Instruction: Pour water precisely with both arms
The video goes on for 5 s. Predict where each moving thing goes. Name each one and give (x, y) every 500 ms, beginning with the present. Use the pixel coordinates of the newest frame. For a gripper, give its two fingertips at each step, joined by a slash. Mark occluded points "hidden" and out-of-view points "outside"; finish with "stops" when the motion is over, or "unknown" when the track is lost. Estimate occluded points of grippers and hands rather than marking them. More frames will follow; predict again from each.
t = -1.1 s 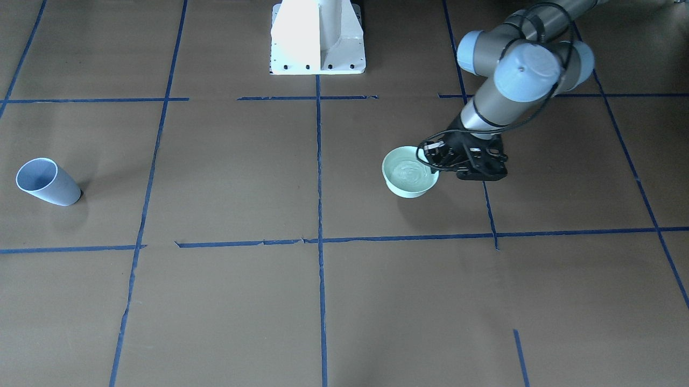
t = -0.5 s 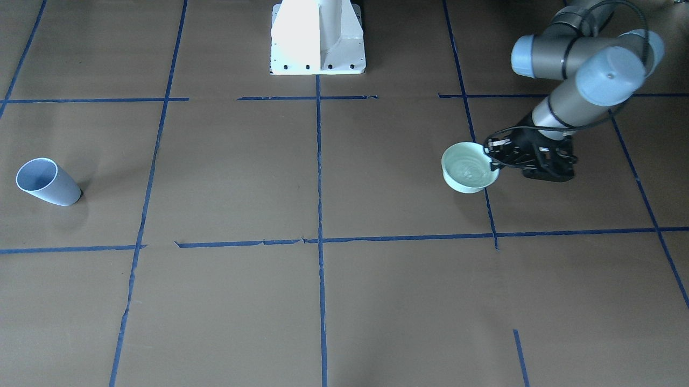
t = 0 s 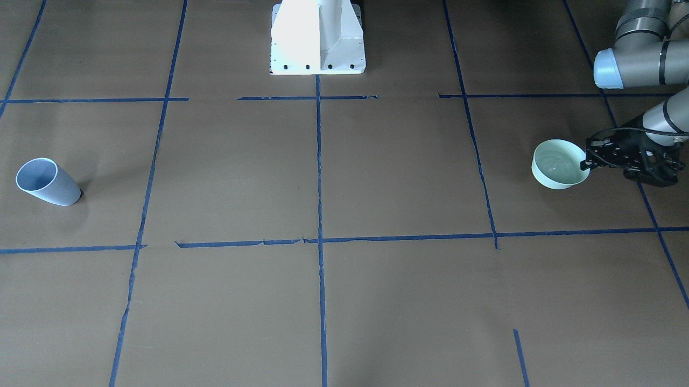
robot's left gripper: (581, 168)/(580, 168) (589, 172)/(588, 171) (591, 176)/(590, 176) (603, 178)/(581, 173) (636, 175)/(603, 165) outside/(680, 154) outside outside outside outside outside

